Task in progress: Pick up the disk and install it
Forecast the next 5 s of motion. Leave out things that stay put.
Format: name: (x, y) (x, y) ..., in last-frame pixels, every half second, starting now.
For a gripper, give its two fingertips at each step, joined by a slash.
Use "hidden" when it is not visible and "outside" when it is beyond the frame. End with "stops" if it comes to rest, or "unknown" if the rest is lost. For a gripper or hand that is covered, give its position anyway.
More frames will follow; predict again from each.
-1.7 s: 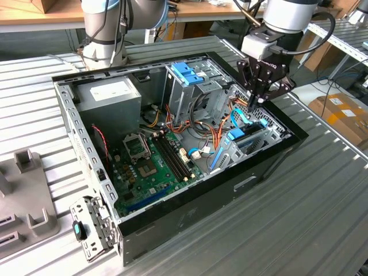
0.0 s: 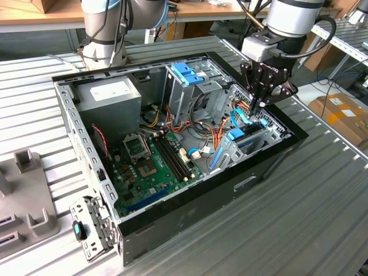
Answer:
black SATA power plug with colored wires: (252, 113) (253, 114) (254, 115) (254, 116) (255, 117) (255, 118) stops
gripper: (255, 109)/(257, 110) (255, 108)/(257, 110) (257, 109)/(259, 111) (256, 111)/(259, 112) (258, 112)/(260, 114) (258, 113)/(260, 115) (258, 115)/(260, 117) stops

